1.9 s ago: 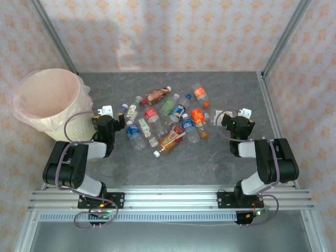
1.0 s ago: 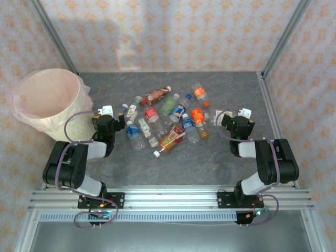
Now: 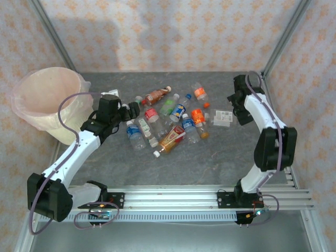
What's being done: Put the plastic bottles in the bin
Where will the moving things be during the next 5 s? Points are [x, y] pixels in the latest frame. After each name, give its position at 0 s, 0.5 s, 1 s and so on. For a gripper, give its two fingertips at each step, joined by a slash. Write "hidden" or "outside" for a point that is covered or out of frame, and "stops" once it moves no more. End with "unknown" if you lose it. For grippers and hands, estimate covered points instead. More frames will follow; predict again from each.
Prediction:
clear square bottle with white label: [219, 118] [219, 118] [218, 109] [214, 106] [211, 103] [208, 100] [206, 99] [129, 79] [67, 63] hidden hidden
robot's left gripper: [116, 110]/[134, 106] [117, 115]/[135, 111] [118, 116]/[136, 113] [122, 117]/[140, 114] [167, 110]/[183, 122] [192, 99]/[203, 116] [195, 99]/[201, 108] [159, 94]/[169, 99] [48, 93]/[62, 86] [37, 102]/[48, 94] [53, 106]/[62, 99]
robot's right gripper: [235, 103]/[243, 120] [229, 111]/[231, 127] [227, 109]/[228, 125] [229, 109]/[230, 117] [230, 89]/[233, 98] [214, 91]/[219, 101] [214, 89]/[219, 101] [224, 74]/[239, 87] [209, 81]/[225, 88] [206, 82]/[223, 89] [205, 83]/[222, 90]

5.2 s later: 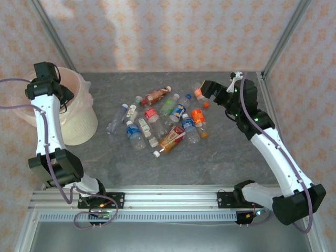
orange-label bottle with amber cap: [198, 121] [198, 121] [199, 120] [202, 118] [205, 117] [194, 113] [174, 109] [163, 103] [146, 94] hidden hidden
robot's left gripper: [56, 106]/[65, 98] [56, 102]/[73, 87] [85, 95]/[106, 85] [115, 108]/[133, 102] [124, 111]/[142, 105] [149, 108]/[163, 104] [169, 102]/[180, 99] [168, 98]/[175, 96] [105, 71]/[117, 68] [33, 72]/[45, 64] [52, 92]/[63, 83]
robot's right gripper: [205, 84]/[222, 91] [208, 91]/[224, 99] [205, 117]/[220, 122] [197, 125]/[211, 127] [201, 125]/[209, 126] [193, 111]/[201, 111] [173, 119]/[178, 117] [171, 117]/[181, 114] [191, 102]/[209, 104] [195, 101]/[213, 105] [195, 104]/[213, 107]

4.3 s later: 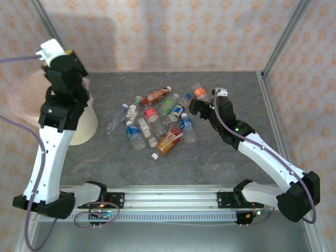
blue-label water bottle with white cap: [187, 129] [187, 129] [187, 129] [187, 129] [188, 128] [190, 123] [189, 114] [176, 110] [169, 109] [156, 104] [146, 100]
robot's left gripper: [52, 61]/[66, 54] [41, 88]/[51, 80] [56, 96]/[71, 84] [55, 92]/[73, 76] [104, 97]/[121, 88] [128, 106]/[144, 100] [142, 109]/[156, 102] [162, 111]/[174, 106] [167, 109]/[175, 106] [164, 109]/[172, 106] [115, 84]/[126, 79]
robot's right gripper: [195, 101]/[213, 105] [195, 102]/[213, 106] [196, 108]/[215, 112] [190, 127]/[208, 128] [186, 135]/[200, 136] [189, 132]/[199, 133] [188, 123]/[197, 124] [176, 121]/[183, 121] [167, 122]/[173, 120] [165, 121]/[178, 117] [191, 100]/[210, 102]

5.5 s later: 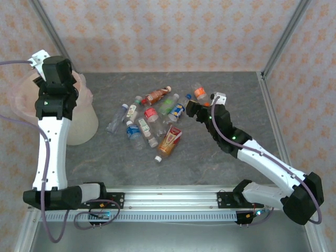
orange-label bottle with orange cap: [200, 94] [200, 94] [200, 94] [200, 94] [200, 94] [200, 94] [201, 94] [205, 92] [201, 92] [187, 97] [178, 100]
robot's left gripper: [42, 78]/[56, 69] [14, 102]/[26, 92] [13, 106]/[32, 90] [44, 90]/[64, 75] [93, 88]/[110, 78] [115, 102]/[130, 95] [120, 111]/[134, 104] [125, 112]/[139, 104] [136, 110]/[148, 103] [151, 108]/[162, 102] [162, 108]/[173, 103]
robot's right gripper: [192, 102]/[211, 106] [192, 100]/[211, 104] [194, 101]/[214, 106] [197, 101]/[215, 106] [197, 95]/[216, 96] [199, 99]/[215, 98] [199, 102]/[210, 101] [204, 106]/[212, 106] [202, 102]/[209, 103] [178, 110]/[184, 110] [168, 116]/[172, 116]

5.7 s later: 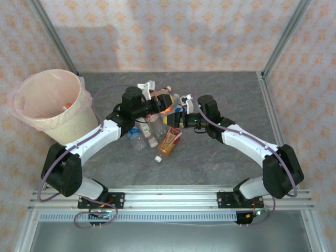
orange-label bottle with orange cap: [165, 106] [145, 104] [94, 82] hidden hidden hidden hidden hidden hidden hidden hidden
red and gold tea bottle: [169, 143] [169, 143] [169, 143] [169, 143] [169, 143] [169, 143] [169, 143] [169, 143] [169, 143] [175, 143] [167, 120]
robot's left gripper: [167, 101]/[173, 99] [142, 98]/[151, 95] [84, 77]/[97, 72] [30, 77]/[43, 69] [18, 97]/[33, 86] [20, 97]/[39, 81] [92, 95]/[112, 85] [117, 127]/[135, 120] [120, 134]/[137, 127] [128, 131]/[144, 126] [147, 127]/[163, 130]
robot's right gripper: [164, 120]/[172, 119] [185, 107]/[202, 110] [198, 108]/[216, 114] [198, 107]/[216, 113] [198, 107]/[216, 113] [196, 108]/[214, 114] [191, 117]/[206, 127] [172, 128]/[187, 138] [168, 131]/[184, 139] [175, 132]/[185, 136] [168, 106]/[177, 110]

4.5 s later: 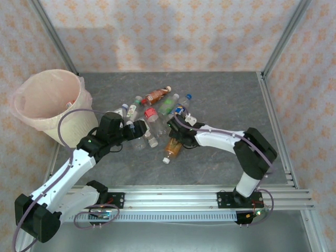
red and gold tea bottle: [175, 143] [167, 120] [159, 115] [156, 110] [137, 101] [93, 83] [52, 71] [39, 75] hidden hidden [71, 101]
robot's left gripper: [127, 131]/[144, 126] [147, 127]/[163, 130] [158, 121]/[170, 126] [157, 114]/[167, 118] [140, 114]/[153, 116] [87, 89]/[104, 86] [50, 82]/[66, 74] [47, 90]/[59, 79] [54, 93]/[70, 77] [88, 83]/[110, 74] [110, 104]/[131, 106]
robot's right gripper: [175, 132]/[185, 137] [168, 107]/[177, 110] [160, 104]/[169, 107] [157, 97]/[171, 102] [177, 90]/[194, 96] [186, 97]/[204, 104] [185, 99]/[203, 104] [183, 100]/[202, 104] [183, 101]/[201, 105] [184, 102]/[203, 106] [194, 111]/[213, 117]

